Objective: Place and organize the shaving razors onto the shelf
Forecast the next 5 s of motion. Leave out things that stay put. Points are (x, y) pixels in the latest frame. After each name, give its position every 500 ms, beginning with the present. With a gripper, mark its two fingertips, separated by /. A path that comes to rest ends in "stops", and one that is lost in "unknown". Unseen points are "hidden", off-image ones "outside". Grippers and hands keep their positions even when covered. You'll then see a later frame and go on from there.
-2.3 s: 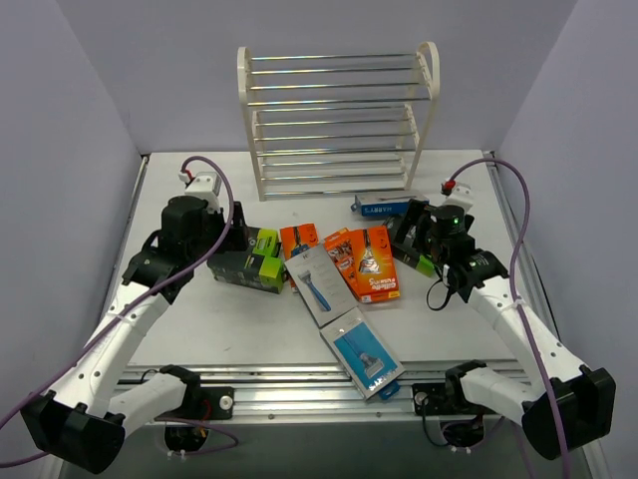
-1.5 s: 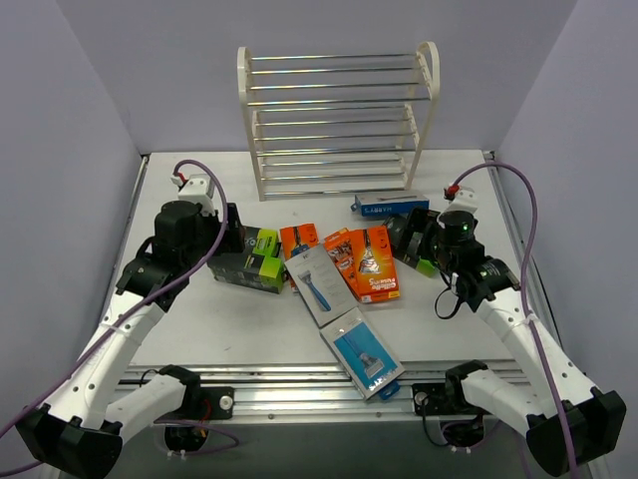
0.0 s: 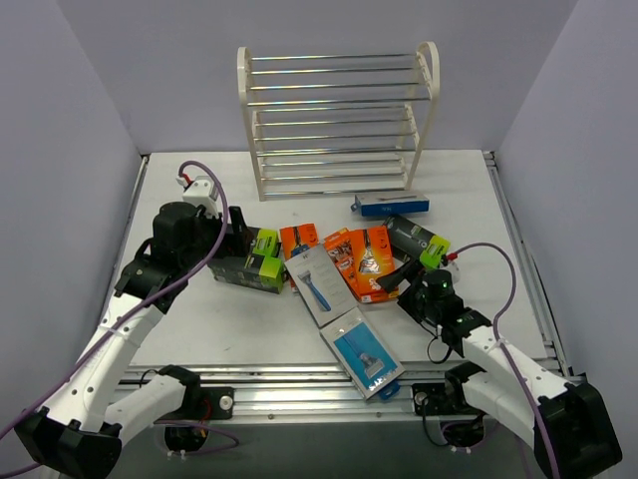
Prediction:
orange razor pack: (373, 263) (369, 261) (365, 258) (360, 254) (354, 248) (347, 234) (341, 196) (341, 148) (373, 163) (364, 191) (350, 142)
robot's right gripper: (379, 280)/(397, 299) (378, 277)/(388, 290) (380, 280)/(382, 283) (380, 277)/(381, 279) (377, 267)/(378, 268) (372, 252)/(373, 254) (363, 217)/(364, 219) (365, 157)/(365, 158) (384, 130)/(384, 130) (377, 168)/(377, 168) (369, 116)/(369, 116)

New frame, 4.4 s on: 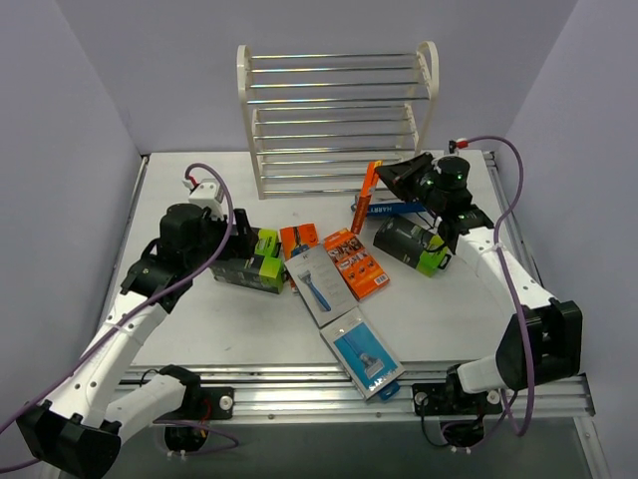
orange razor pack: (366, 198) (349, 147) (356, 108) (364, 69) (385, 74) (389, 82) (389, 87) (389, 89) (390, 89) (392, 87) (393, 83)
robot's left gripper: (224, 235)/(257, 237) (226, 236)/(259, 238) (228, 237)/(261, 239) (233, 239)/(265, 241) (233, 239)/(265, 242) (234, 239)/(266, 242) (235, 240)/(267, 242) (236, 240)/(268, 242) (237, 240)/(269, 242) stops
robot's right gripper: (377, 168)/(377, 168) (370, 121)/(370, 121) (366, 78)/(366, 78) (401, 47)/(401, 47) (424, 64)/(424, 64) (441, 82)/(441, 82) (423, 98)/(423, 98) (426, 105)/(426, 105) (420, 109)/(420, 109) stops

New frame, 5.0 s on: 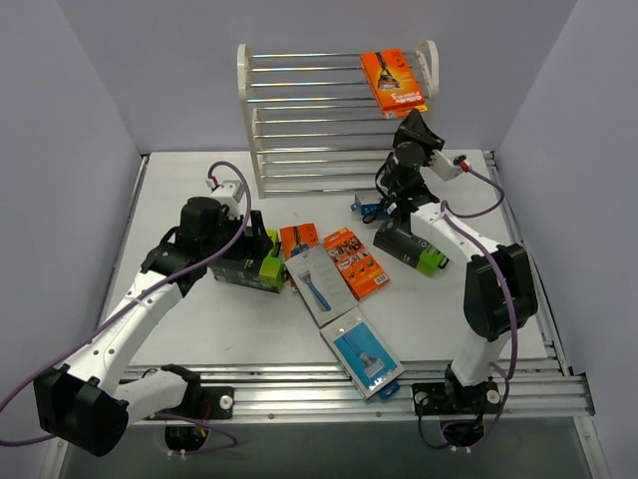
robot's right gripper: (416, 110)/(416, 110) (410, 105)/(410, 105) (406, 103)/(406, 103) (403, 101)/(403, 101) (401, 95)/(400, 97) (398, 93)/(397, 99) (394, 97)/(393, 113) (409, 112)/(412, 128) (382, 174)/(398, 183) (365, 232)/(389, 235) (355, 246)/(376, 246)

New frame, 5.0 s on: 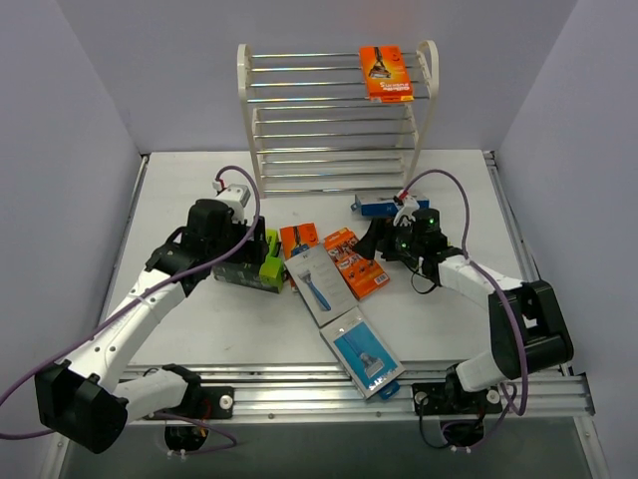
orange razor pack: (356, 262) (355, 263) (351, 265) (345, 264) (329, 273) (313, 276) (287, 279) (281, 282) stops
orange razor pack: (303, 256) (303, 256) (301, 256) (298, 256) (288, 256) (279, 256) (266, 255) stops
grey box with blue razor picture: (321, 285) (321, 285) (318, 286) (311, 288) (292, 291) (276, 292) (248, 296) stops
black and green razor box: (247, 271) (247, 271) (246, 271) (243, 272) (230, 273) (216, 272) (195, 269) stops
black and green razor box: (244, 242) (244, 242) (243, 242) (242, 242) (236, 241) (228, 239) (217, 236) stops
robot's right gripper: (355, 247)/(375, 247) (352, 257)/(371, 257) (353, 259)/(366, 260) (352, 254)/(360, 254) (334, 259)/(341, 259) (318, 263)/(324, 262) (289, 271)/(295, 268) (269, 268)/(274, 265) (264, 266)/(271, 263) (266, 261)/(274, 258) (284, 240)/(292, 238)

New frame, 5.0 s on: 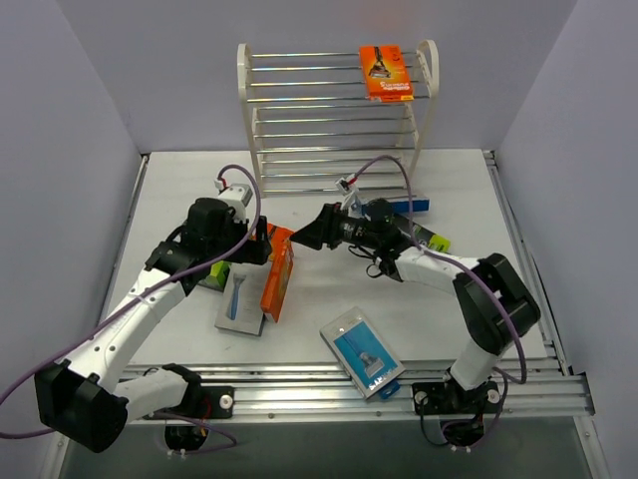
orange razor pack: (277, 282) (277, 282) (278, 282) (284, 282) (299, 285) (311, 288) (315, 293) (319, 297) (314, 302) (306, 300) (304, 297)
robot's left gripper: (239, 245)/(271, 250) (257, 264)/(287, 272) (261, 278)/(284, 285) (274, 282)/(283, 286) (297, 267)/(304, 272) (305, 288)/(310, 293) (311, 290)/(315, 295) (311, 293)/(315, 298) (306, 296)/(310, 301) (298, 290)/(303, 296) (296, 285)/(302, 290)
robot's right gripper: (291, 237)/(299, 234) (327, 257)/(336, 254) (343, 258)/(353, 256) (348, 260)/(358, 257) (351, 260)/(360, 252) (354, 251)/(366, 237) (340, 274)/(347, 258) (340, 274)/(344, 265) (338, 276)/(340, 272) (332, 277)/(334, 274) (330, 275)/(332, 272)

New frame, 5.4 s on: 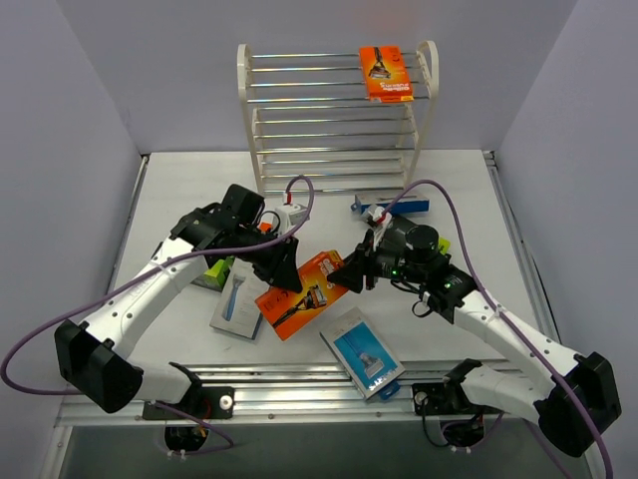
orange razor pack: (303, 294) (303, 287) (307, 280) (312, 277) (313, 276) (312, 275) (312, 267) (313, 275) (318, 257) (324, 230) (326, 216)
robot's left gripper: (296, 284)/(301, 289) (296, 279)/(301, 284) (299, 268)/(304, 273) (306, 267)/(311, 272) (310, 269)/(313, 275) (309, 266)/(313, 271) (307, 259)/(312, 263) (290, 223)/(307, 232) (259, 221)/(285, 229) (278, 256)/(291, 248) (295, 246)/(302, 237)
robot's right gripper: (328, 276)/(332, 270) (326, 281)/(333, 269) (340, 269)/(348, 258) (339, 270)/(348, 258) (340, 270)/(344, 264) (340, 271)/(343, 266) (339, 268)/(342, 263) (341, 270)/(343, 267) (344, 260)/(346, 259) (351, 230)/(353, 231) (350, 221)/(352, 222)

